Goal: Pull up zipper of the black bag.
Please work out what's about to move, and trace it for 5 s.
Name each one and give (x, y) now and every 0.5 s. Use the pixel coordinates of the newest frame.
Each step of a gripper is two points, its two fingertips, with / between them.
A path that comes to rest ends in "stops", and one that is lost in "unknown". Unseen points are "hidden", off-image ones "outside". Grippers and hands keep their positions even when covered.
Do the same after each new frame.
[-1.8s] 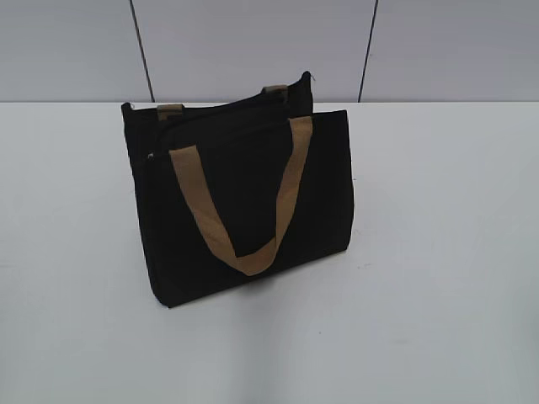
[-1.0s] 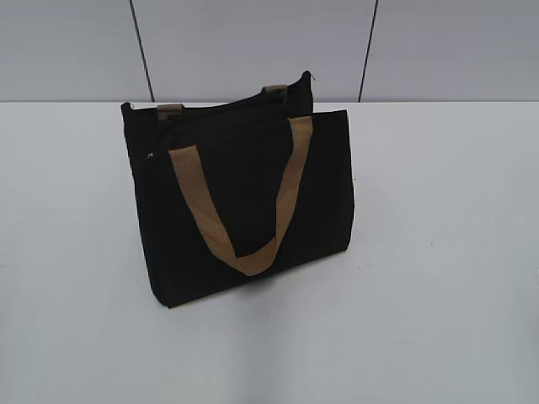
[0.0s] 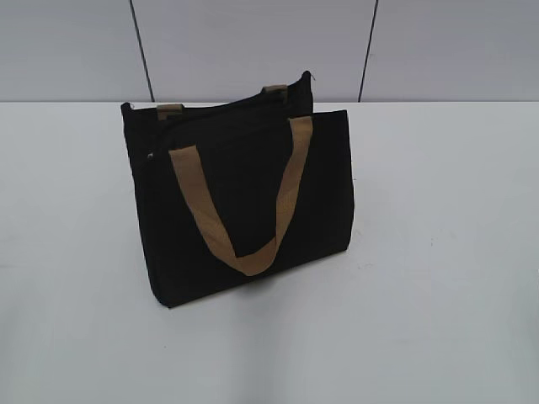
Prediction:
robot's left gripper: outside outside outside (37, 163)/(62, 190) (108, 189)/(122, 219) (130, 195)/(144, 221) (147, 204)/(160, 228) (161, 220)/(169, 240) (157, 229)/(159, 234) (153, 194)/(155, 199) (136, 173)/(139, 178)

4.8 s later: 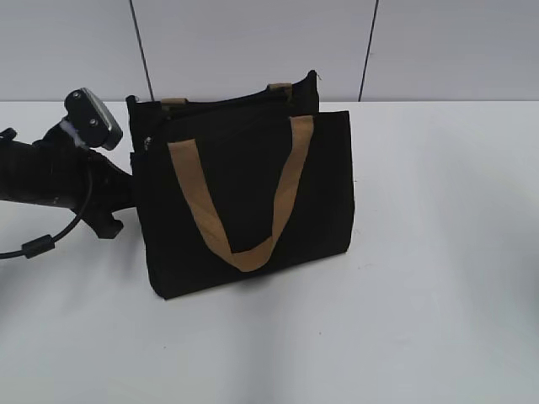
robot's left gripper: (143, 192)/(146, 196) (124, 143)/(127, 148) (105, 86)/(108, 92) (96, 55)/(100, 60) (87, 30)/(91, 35) (86, 14)/(91, 19) (88, 16)/(93, 18) (93, 16)/(97, 17) stops
robot's right gripper: outside outside (533, 17)/outside outside (217, 25)/(249, 0) (172, 71)/(197, 45) (175, 97)/(192, 68) (174, 121)/(188, 91) (156, 122)/(168, 95) (165, 114)/(177, 94) (168, 129)/(180, 109)

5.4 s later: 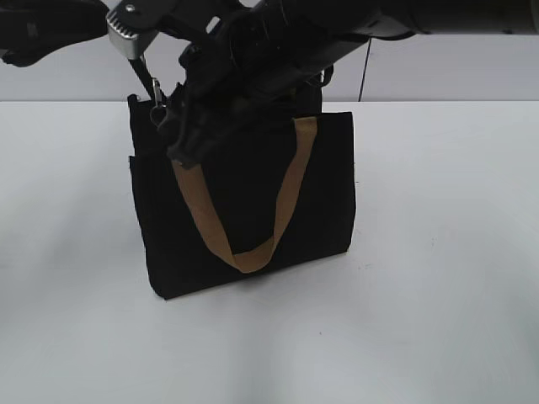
robot's left gripper: (95, 17)/(99, 18) (95, 20)/(99, 21) (96, 23)/(98, 23) (97, 38)/(99, 39) (74, 132)/(75, 133) (36, 162)/(37, 164) (35, 162)/(36, 163) (36, 161)/(37, 163) (35, 162)/(36, 163) (15, 159)/(16, 160) (17, 159)/(19, 160)
robot's right gripper: (169, 132)/(180, 113) (168, 126)/(178, 109) (169, 120)/(176, 109) (176, 114)/(176, 114) (176, 117)/(176, 117) (176, 116)/(176, 116) (204, 97)/(204, 97) (248, 95)/(248, 95) (277, 92)/(277, 92) (320, 87)/(320, 87) (328, 88)/(328, 88)

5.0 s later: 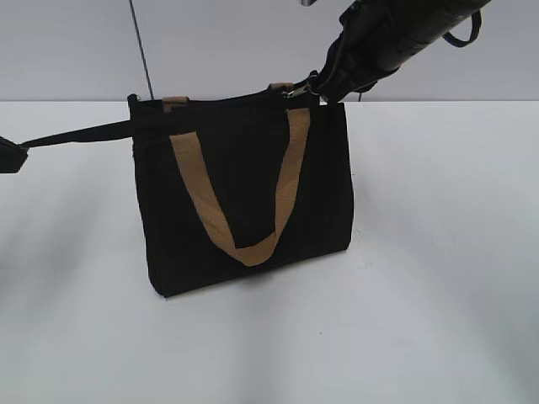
robot's left gripper: (17, 159)/(19, 160) (8, 144)/(35, 166) (4, 125)/(37, 148) outside/(18, 115) outside outside outside outside outside stops
robot's right gripper: (328, 88)/(328, 88) (332, 95)/(347, 77) (346, 74)/(363, 53) (427, 42)/(440, 12) outside outside outside outside outside outside outside

